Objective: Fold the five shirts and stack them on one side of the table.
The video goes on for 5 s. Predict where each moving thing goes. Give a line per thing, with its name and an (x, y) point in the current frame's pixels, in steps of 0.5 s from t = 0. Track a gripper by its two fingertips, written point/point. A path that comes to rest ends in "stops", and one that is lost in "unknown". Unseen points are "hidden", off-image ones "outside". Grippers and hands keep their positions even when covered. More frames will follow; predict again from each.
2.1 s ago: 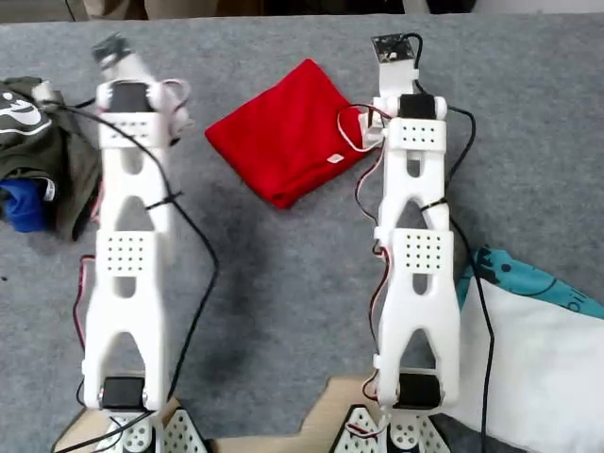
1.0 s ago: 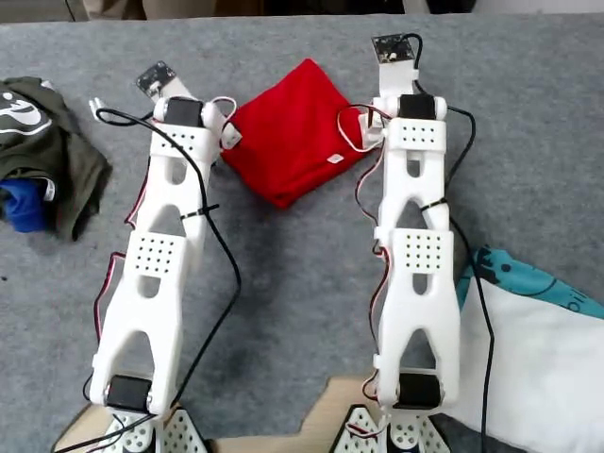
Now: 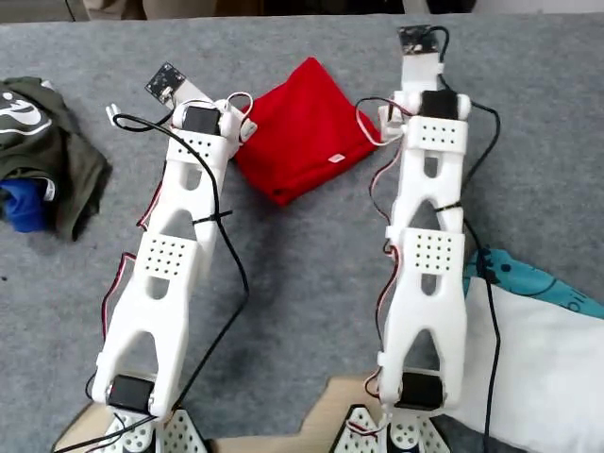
red shirt: (296, 133) (262, 146) (227, 160) (210, 173) (208, 176) (208, 174) (208, 174) (208, 174) (208, 174) (202, 172) (210, 165)
left gripper: (224, 148)/(219, 153) (189, 158)/(185, 163) (155, 169)/(150, 173) (142, 189)/(137, 193) (144, 197)/(139, 201) (144, 194)/(140, 197) (144, 193)/(140, 196) (144, 193)/(140, 196) (144, 193)/(140, 196) (143, 189)/(138, 193) (151, 174)/(146, 177)
right gripper: (394, 144)/(412, 147) (396, 142)/(413, 145) (398, 139)/(415, 142) (373, 152)/(389, 153) (306, 161)/(326, 163) (245, 165)/(267, 173) (233, 172)/(256, 181) (234, 180)/(250, 187) (237, 185)/(243, 188) (238, 179)/(245, 181) (253, 166)/(260, 168)

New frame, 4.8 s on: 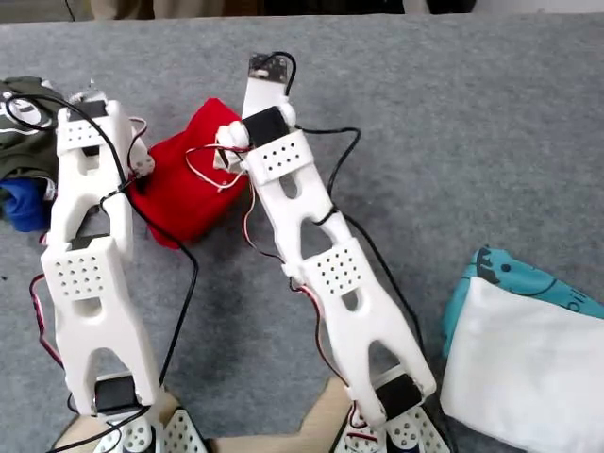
red shirt: (198, 172) (228, 154) (326, 111) (412, 191) (507, 298) (549, 346) (531, 346) (524, 345) stops
olive green printed shirt: (45, 153) (45, 153) (45, 153) (45, 153) (45, 153) (45, 153) (45, 153) (45, 153) (45, 153) (56, 151) (84, 147)
blue shirt: (24, 200) (24, 200) (24, 200) (24, 200) (24, 200) (24, 200) (24, 200) (24, 200) (22, 199) (35, 193) (70, 186)
left gripper: (142, 187)/(138, 191) (163, 154)/(158, 158) (252, 123)/(246, 126) (341, 173)/(335, 174) (442, 268)/(437, 267) (487, 313)/(479, 311) (472, 279)/(452, 276) (326, 184)/(305, 184) (94, 123)/(80, 130) (27, 143)/(21, 153) (82, 99)/(75, 104)
right gripper: (239, 176)/(245, 177) (276, 153)/(282, 155) (384, 111)/(391, 114) (475, 176)/(482, 179) (562, 281)/(567, 286) outside (587, 338)/(599, 349) (531, 317)/(547, 326) (439, 288)/(455, 289) (385, 285)/(397, 281) (381, 300)/(393, 296)

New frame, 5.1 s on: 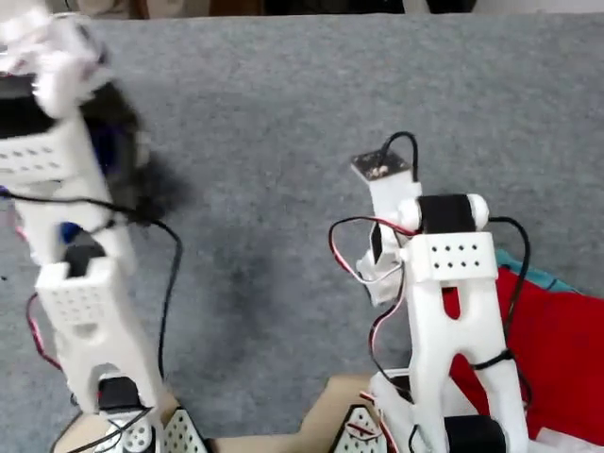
olive green printed shirt: (90, 146) (184, 190) (259, 224) (258, 220) (257, 217) (298, 215) (291, 217) (290, 218) (289, 218) (288, 217) (294, 217)
blue shirt: (77, 184) (122, 182) (156, 181) (149, 179) (142, 177) (55, 220) (47, 240) (34, 234) (20, 231) (5, 237) (2, 247)
left gripper: (92, 90)/(86, 94) (153, 136)/(143, 146) (189, 176)/(176, 188) (124, 185)/(115, 195) (59, 195)/(54, 201) outside outside outside outside outside (21, 130)/(9, 140)
right gripper: (380, 303)/(392, 299) (349, 299)/(367, 293) (324, 288)/(345, 281) (319, 249)/(333, 244) (314, 210)/(322, 208) (383, 193)/(391, 191) (350, 196)/(358, 193) (346, 203)/(354, 200) (338, 206)/(347, 203) (310, 200)/(328, 193) (300, 155)/(324, 145)

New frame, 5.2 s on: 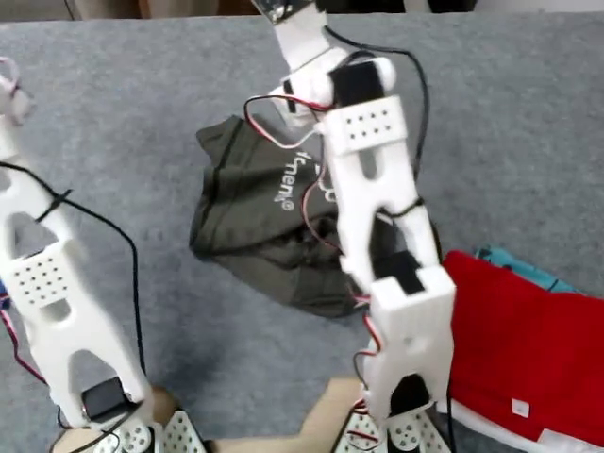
left gripper: (21, 130)/(9, 140) (136, 133)/(126, 140) (169, 148)/(161, 154) (167, 149)/(160, 155) (165, 150)/(158, 155) (163, 150)/(156, 156) stops
right gripper: (298, 135)/(322, 125) (313, 129)/(336, 125) (316, 138)/(339, 132) (315, 190)/(331, 178) (314, 242)/(323, 224) (313, 274)/(317, 252) (311, 276)/(313, 254) (310, 278)/(310, 256) (314, 267)/(313, 254) (318, 254)/(319, 240) (320, 265)/(321, 249)

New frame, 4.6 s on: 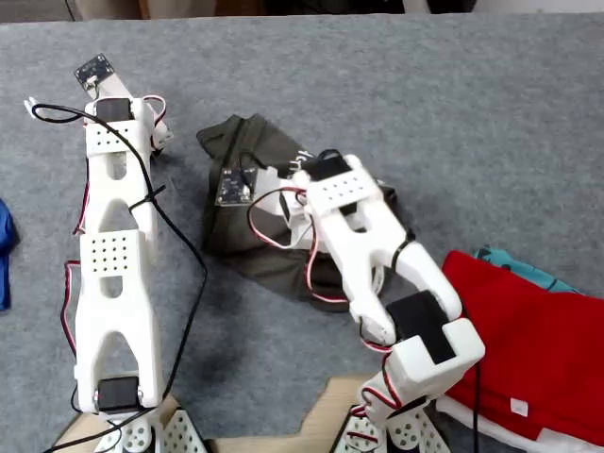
olive green printed shirt: (294, 214) (294, 214) (296, 213) (293, 200) (288, 184) (296, 192) (305, 200) (313, 205) stops
left gripper: (159, 150)/(152, 156) (159, 150)/(152, 156) (159, 150)/(152, 156) (159, 150)/(152, 156) (159, 150)/(152, 156) (208, 185)/(196, 187) (258, 219)/(240, 217) (305, 260)/(281, 254) (304, 264)/(284, 254) (298, 264)/(287, 257) (287, 252)/(281, 248)
right gripper: (319, 252)/(320, 237) (320, 268)/(321, 252) (329, 250)/(330, 241) (331, 206)/(333, 199) (330, 157)/(335, 149) (352, 170)/(358, 164) (375, 184)/(381, 179) (397, 195)/(404, 192) (403, 190)/(410, 186) stops

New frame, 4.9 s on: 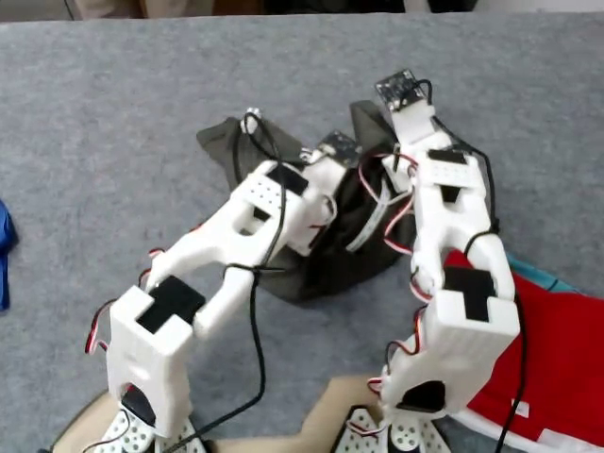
olive green printed shirt: (315, 204) (300, 203) (285, 201) (273, 200) (275, 211) (274, 231) (267, 251) (263, 260) (262, 260) (263, 259) (270, 252)
left gripper: (297, 262)/(292, 259) (247, 210)/(241, 208) (197, 157)/(190, 157) (174, 162)/(167, 163) (156, 197)/(149, 198) (124, 233)/(118, 236) (89, 274)/(84, 278) (76, 294)/(72, 299) (78, 298)/(74, 303) stops
right gripper: (403, 190)/(410, 186) (392, 194)/(403, 186) (380, 199)/(396, 187) (337, 210)/(356, 197) (327, 220)/(338, 212) (356, 228)/(364, 223) (387, 237)/(398, 231) (358, 211)/(374, 202) (294, 197)/(311, 188) (288, 201)/(300, 195) (318, 173)/(325, 169)

